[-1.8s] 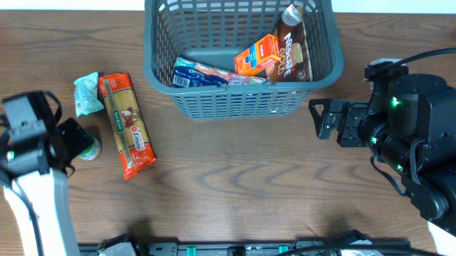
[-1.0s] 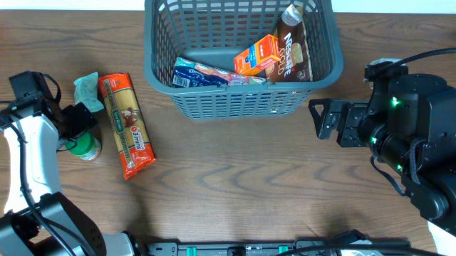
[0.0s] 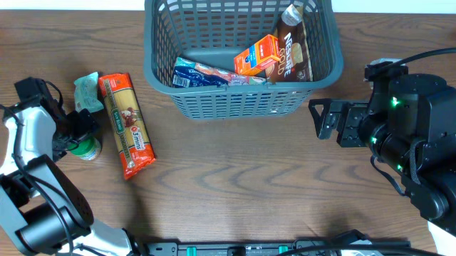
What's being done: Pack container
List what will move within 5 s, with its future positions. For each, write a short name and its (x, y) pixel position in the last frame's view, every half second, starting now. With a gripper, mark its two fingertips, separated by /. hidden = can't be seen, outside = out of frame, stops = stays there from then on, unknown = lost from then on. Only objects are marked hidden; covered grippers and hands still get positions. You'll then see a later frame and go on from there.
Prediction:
green-lidded jar: (86, 146) (88, 146) (91, 145) (92, 145) hidden (123, 61) (180, 38) hidden hidden hidden hidden
small orange box: (256, 55) (256, 55) (256, 55) (256, 55) (256, 55) (255, 56) (249, 58) (242, 60) (238, 63) stops
robot's left gripper: (67, 151)/(95, 130) (74, 149)/(100, 131) (79, 146)/(98, 133) (79, 148)/(98, 135) (47, 124)/(71, 109) (99, 52)/(132, 51) (176, 58)/(202, 65) (158, 51)/(201, 61) (21, 80)/(71, 56) (50, 125)/(81, 101) (82, 121)/(112, 105)

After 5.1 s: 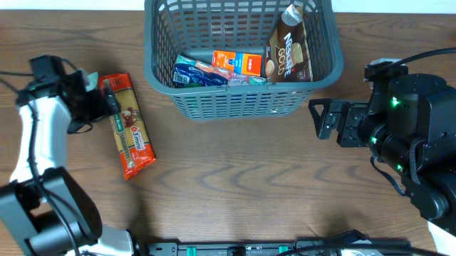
orange spaghetti packet: (127, 124) (127, 124) (127, 124) (127, 124) (126, 121) (122, 102) (116, 72) (109, 43) (148, 53) (186, 64) (224, 75)
robot's left gripper: (90, 120)/(120, 106) (112, 121)/(143, 114) (110, 121)/(142, 116) (113, 125)/(144, 120) (123, 123)/(134, 121) (125, 121)/(129, 120) (99, 96)/(104, 95) (107, 30)/(115, 32) (190, 28)/(194, 34) (223, 34)/(231, 56) outside/(190, 26)

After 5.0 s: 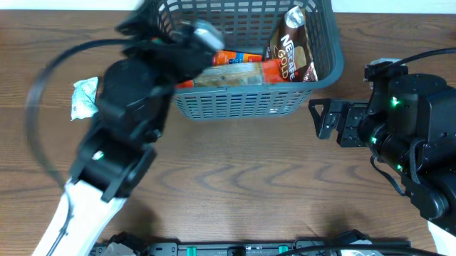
small light teal pouch: (85, 99) (85, 99) (85, 99) (85, 99) (86, 99) (87, 98) (78, 84) (55, 23) (126, 17) (196, 10) (208, 29)
robot's left gripper: outside/(190, 26) (14, 49)/(73, 42) (39, 81)/(81, 71) (56, 95)/(90, 85) (70, 106)/(100, 97) (82, 104)/(91, 101) (83, 102)/(88, 100) (42, 31)/(49, 30) (153, 13)/(158, 17) outside/(197, 6) (135, 27)/(179, 59)

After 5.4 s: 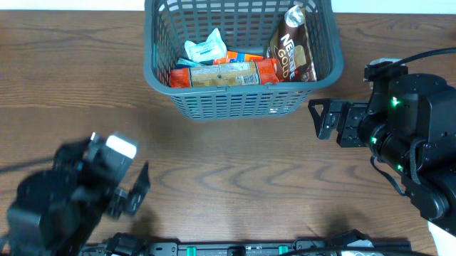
robot's left gripper: (96, 143)/(144, 166) (91, 175)/(140, 194) (79, 189)/(131, 201) (91, 181)/(137, 179) (114, 163)/(152, 160) (117, 159)/(153, 155) stops
robot's right gripper: (317, 103)/(365, 104) (317, 103)/(365, 104) (317, 103)/(365, 104) (317, 103)/(365, 104) (317, 103)/(365, 104) (317, 103)/(365, 104) (317, 103)/(365, 104) (318, 104)/(365, 106) (329, 127)/(376, 127) (314, 157)/(352, 157) (304, 158)/(336, 160)

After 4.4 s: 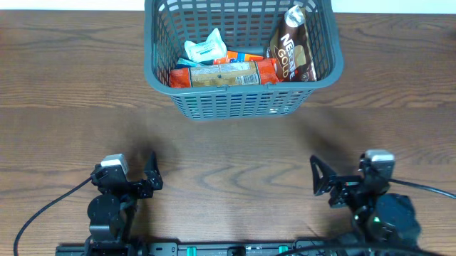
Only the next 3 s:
robot's right gripper: (317, 157)/(356, 156) (305, 157)/(337, 159) (302, 159)/(334, 161) stops

